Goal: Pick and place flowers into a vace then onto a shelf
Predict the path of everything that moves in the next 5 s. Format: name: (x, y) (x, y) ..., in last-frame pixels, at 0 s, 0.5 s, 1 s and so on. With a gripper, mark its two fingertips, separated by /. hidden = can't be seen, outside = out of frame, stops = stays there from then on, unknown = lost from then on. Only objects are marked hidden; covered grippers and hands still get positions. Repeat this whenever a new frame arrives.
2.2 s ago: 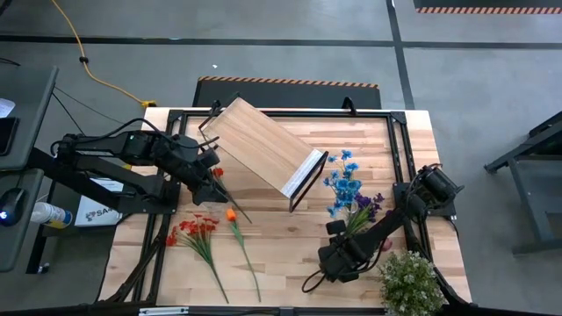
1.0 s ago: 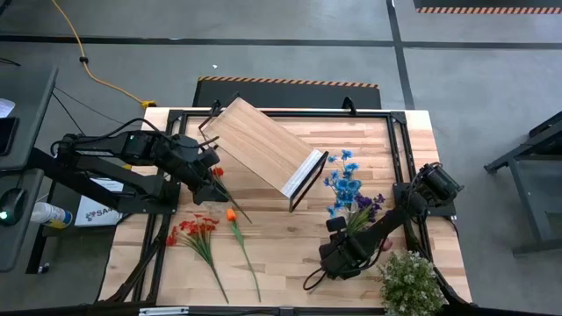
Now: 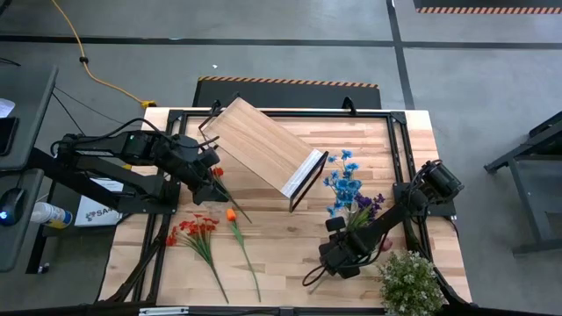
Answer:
purple flower bunch: (357, 226) (366, 241) (368, 242) (369, 243) (367, 244) (367, 247) (370, 255) (370, 255) (349, 248) (317, 228) (294, 200)
robot's right gripper: (334, 251)/(333, 245) (335, 252)/(335, 251) (337, 248)/(337, 248) (336, 242)/(336, 242) (329, 247)/(329, 247) (325, 253)/(325, 253) (329, 259)/(329, 259) (327, 250)/(327, 250) (301, 266)/(301, 265) (285, 275)/(285, 275) (281, 237)/(281, 237)

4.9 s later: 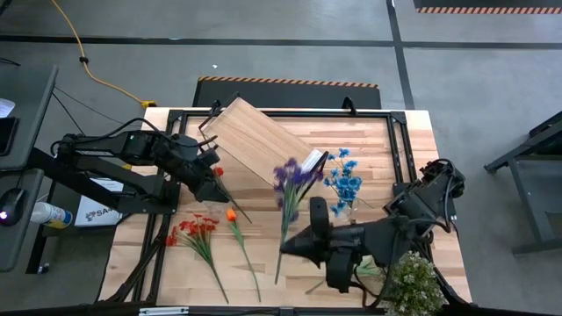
purple flower bunch: (290, 211) (311, 160) (298, 149) (285, 153) (282, 154) (276, 154) (268, 154) (267, 151) (268, 149) (276, 156) (296, 166)
robot's left gripper: (225, 196)/(229, 202) (239, 189)/(239, 192) (248, 177)/(249, 179) (259, 176)/(260, 178) (265, 175)/(267, 177) (267, 178)/(270, 181) (269, 179)/(269, 179) (269, 177)/(269, 178) (271, 173)/(271, 174) (285, 191)/(284, 193) (301, 208)/(300, 210)
robot's right gripper: (281, 248)/(281, 248) (284, 200)/(284, 200) (272, 188)/(272, 188) (263, 187)/(263, 187) (257, 194)/(257, 194) (257, 195)/(257, 195) (257, 194)/(257, 194) (257, 196)/(257, 196) (272, 174)/(272, 174) (322, 139)/(322, 138) (358, 113)/(358, 113)

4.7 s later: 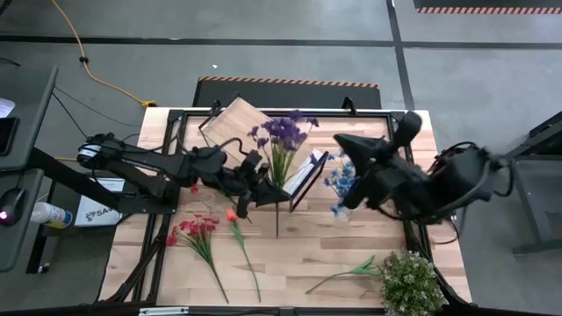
purple flower bunch: (282, 162) (306, 169) (309, 155) (308, 153) (308, 150) (307, 147) (310, 150) (301, 133) stops
robot's left gripper: (291, 198)/(290, 200) (313, 211)/(312, 214) (316, 185)/(316, 188) (317, 169)/(318, 173) (320, 169)/(320, 173) (320, 167)/(321, 171) (317, 158)/(317, 162) (311, 148)/(312, 152) (312, 149)/(313, 153) stops
robot's right gripper: (337, 132)/(337, 132) (373, 99)/(373, 99) (401, 101)/(401, 101) (369, 149)/(369, 148) (334, 159)/(335, 146) (310, 160)/(311, 144) (308, 161)/(308, 144) (310, 167)/(309, 150) (304, 166)/(304, 148) (300, 158)/(299, 140) (298, 152)/(298, 146)

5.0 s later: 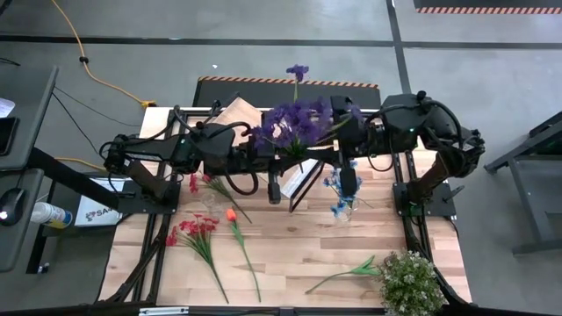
purple flower bunch: (301, 131) (313, 116) (324, 101) (349, 93) (377, 86) (393, 88) (391, 105) (385, 130) (383, 143) (378, 154) (371, 161)
robot's left gripper: (313, 153)/(313, 157) (313, 152)/(314, 159) (309, 150)/(313, 172) (302, 158)/(306, 180) (292, 164)/(296, 184) (281, 161)/(287, 180) (273, 160)/(280, 178) (259, 159)/(269, 175) (252, 157)/(262, 172) (247, 155)/(257, 171) (246, 155)/(257, 170)
robot's right gripper: (298, 152)/(298, 146) (298, 147)/(298, 146) (311, 130)/(311, 129) (340, 109)/(340, 109) (365, 107)/(365, 107) (381, 113)/(381, 113) (381, 130)/(381, 130) (381, 150)/(381, 150) (374, 159)/(374, 159) (368, 170)/(368, 170) (364, 175)/(364, 175)

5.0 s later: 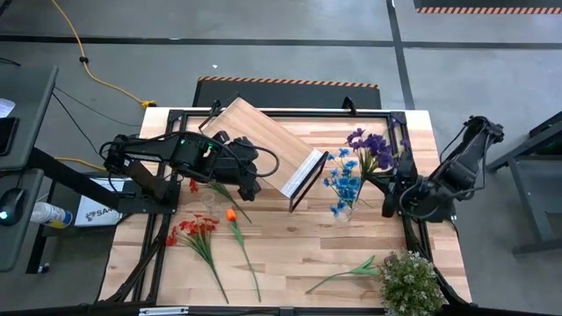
purple flower bunch: (371, 161) (369, 163) (367, 167) (365, 169) (363, 172) (362, 174) (362, 175) (364, 177) (368, 183) (371, 187) (370, 188)
blue flower bunch: (344, 183) (344, 183) (343, 185) (344, 186) (346, 187) (349, 190) (352, 195) (354, 197) (352, 195) (352, 192) (352, 190)
robot's right gripper: (364, 175)/(364, 175) (363, 175)/(363, 175) (361, 176)/(361, 176) (361, 180)/(361, 180) (361, 182)/(361, 182) (360, 189)/(360, 189) (361, 191)/(361, 191) (361, 197)/(364, 192) (365, 204)/(367, 199) (369, 213)/(370, 209) (373, 219)/(374, 215)

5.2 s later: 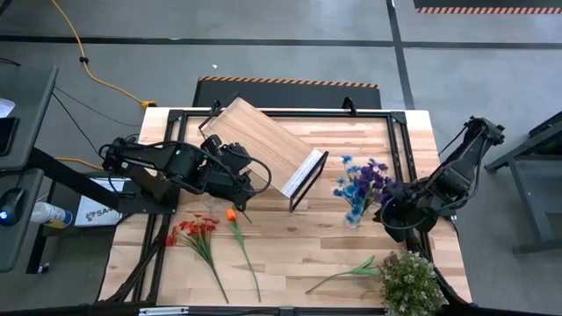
robot's left gripper: (240, 156)/(251, 171) (240, 156)/(251, 171) (240, 156)/(251, 171) (240, 157)/(251, 172) (258, 186)/(266, 203) (270, 218)/(276, 236) (290, 253)/(293, 272) (314, 262)/(317, 281) (328, 268)/(333, 285) (324, 264)/(330, 279) (320, 269)/(327, 284)
robot's right gripper: (373, 220)/(374, 216) (375, 226)/(376, 222) (381, 230)/(381, 227) (389, 237)/(386, 233) (412, 237)/(405, 231) (473, 249)/(465, 240) (496, 241)/(491, 231) (479, 227)/(474, 217) (453, 206)/(449, 196) (445, 208)/(441, 199) (433, 204)/(430, 195)

